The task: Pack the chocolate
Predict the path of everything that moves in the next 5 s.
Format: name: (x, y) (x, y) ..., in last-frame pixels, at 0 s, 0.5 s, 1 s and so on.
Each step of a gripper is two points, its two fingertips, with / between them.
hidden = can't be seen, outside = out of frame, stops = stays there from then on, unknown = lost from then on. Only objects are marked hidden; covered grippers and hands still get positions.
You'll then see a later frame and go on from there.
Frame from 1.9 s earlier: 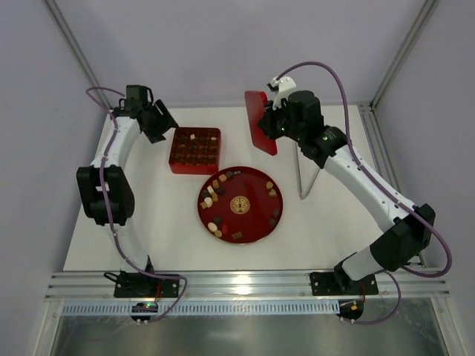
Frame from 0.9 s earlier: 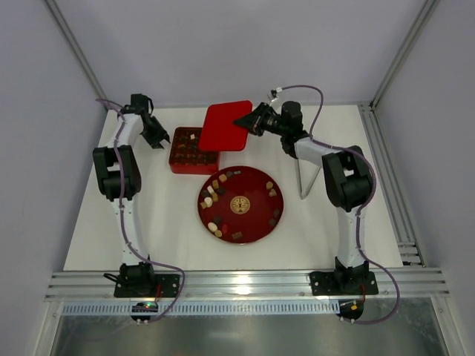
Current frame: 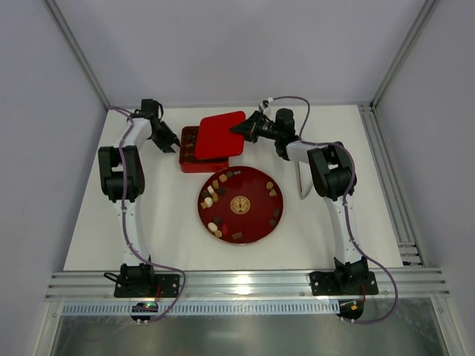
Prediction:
red square chocolate box: (204, 149) (213, 147) (213, 147) (213, 147) (213, 147) (213, 147) (213, 147) (215, 147) stops
robot's left gripper: (176, 152)/(181, 148) (184, 145)/(188, 141) (184, 147)/(189, 143) (184, 148)/(189, 144) stops
robot's right gripper: (230, 131)/(230, 132) (229, 130)/(229, 131) (229, 133)/(229, 134) (230, 134)/(231, 137) (235, 137)/(236, 140) (237, 140)/(238, 143) (235, 134)/(238, 137) (234, 137)/(238, 141) (233, 136)/(238, 141) (235, 137)/(240, 143) (239, 141)/(245, 146)

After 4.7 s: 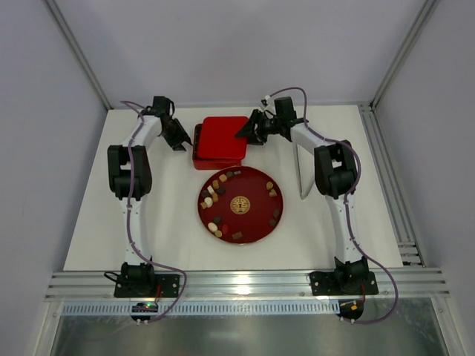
robot's right gripper: (236, 137)/(241, 143) (241, 142)/(246, 147) (240, 134)/(245, 138) (239, 139)/(245, 143) (237, 140)/(242, 142) (236, 140)/(241, 141) (236, 140)/(242, 140) (234, 142)/(241, 142) (233, 148)/(241, 148) (230, 153)/(240, 152) (230, 157)/(240, 154)

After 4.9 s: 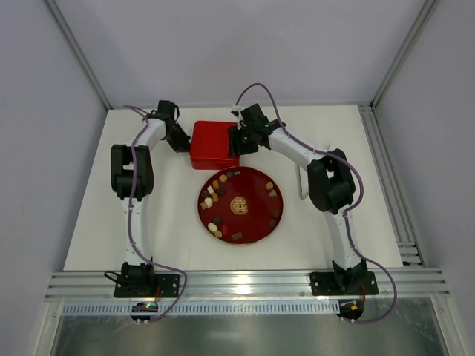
robot's left gripper: (192, 152)/(192, 152) (190, 154)/(191, 154) (184, 154)/(186, 152) (173, 153)/(185, 143) (180, 147)/(192, 132) (187, 148)/(197, 135) (192, 150)/(199, 140) (192, 149)/(200, 140) (192, 147)/(197, 141) stops
robot's right gripper: (230, 156)/(240, 154) (231, 156)/(242, 154) (232, 147)/(242, 145) (234, 145)/(244, 145) (231, 140)/(241, 142) (230, 141)/(240, 144) (230, 141)/(240, 144) (230, 141)/(240, 142) (229, 142)/(239, 141) (230, 144)/(240, 143) (231, 145)/(240, 144)

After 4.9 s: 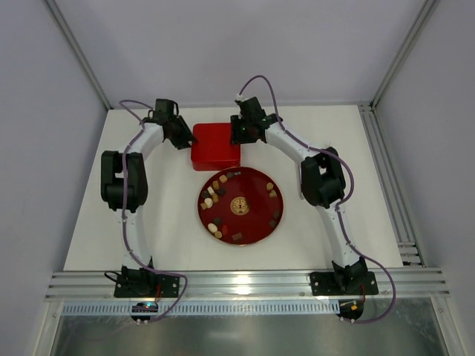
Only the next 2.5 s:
robot's left gripper: (192, 148)/(197, 144) (192, 148)/(198, 143) (192, 149)/(199, 143) (187, 151)/(200, 142) (174, 150)/(194, 141) (164, 171)/(187, 165)
robot's right gripper: (231, 145)/(240, 144) (233, 153)/(242, 152) (234, 156)/(241, 155) (236, 154)/(245, 154) (245, 130)/(260, 129) (283, 160)/(303, 159)

